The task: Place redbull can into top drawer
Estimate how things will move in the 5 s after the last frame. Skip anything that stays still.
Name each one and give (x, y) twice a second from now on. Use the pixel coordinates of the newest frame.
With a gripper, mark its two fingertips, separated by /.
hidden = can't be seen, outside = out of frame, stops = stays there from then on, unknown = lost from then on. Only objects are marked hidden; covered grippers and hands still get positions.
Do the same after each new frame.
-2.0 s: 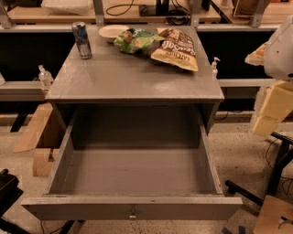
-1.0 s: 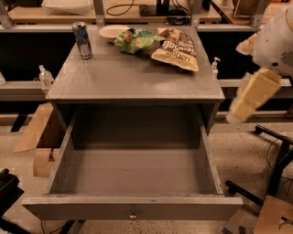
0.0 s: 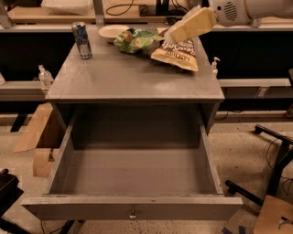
robot gripper: (167, 39)/(190, 2) (151, 42)/(174, 4) (135, 45)/(158, 7) (112, 55)/(137, 15) (93, 64)/(121, 24) (90, 60)/(118, 22) (82, 50)/(110, 15) (78, 46)/(105, 15) (76, 46)/(102, 19) (74, 45)/(98, 21) (72, 43)/(95, 23)

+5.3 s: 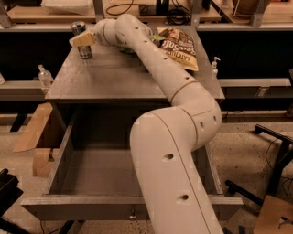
blue and silver Red Bull can: (82, 40) (82, 40) (81, 40) (79, 41) (78, 41) (80, 35) (83, 28) (97, 39) (110, 51) (115, 66) (114, 75)
robot gripper: (70, 42)/(93, 24) (64, 42)/(87, 25) (63, 38)/(82, 27) (66, 36)/(78, 30) (66, 36)/(77, 30) (67, 29)/(79, 24) (68, 21)/(82, 15) (81, 33)/(96, 22) (95, 45)/(109, 30) (101, 62)/(114, 47) (99, 73)/(113, 58)

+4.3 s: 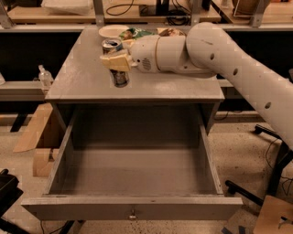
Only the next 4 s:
blue and silver Red Bull can: (116, 63) (114, 72) (113, 95) (110, 118) (106, 130) (108, 137) (109, 142) stops
robot gripper: (101, 59)/(114, 44) (100, 69)/(113, 54) (98, 93)/(111, 77) (96, 118)/(108, 101) (93, 133)/(103, 115) (97, 139)/(107, 123) (98, 143)/(108, 128) (97, 144)/(107, 130) (96, 146)/(107, 129)

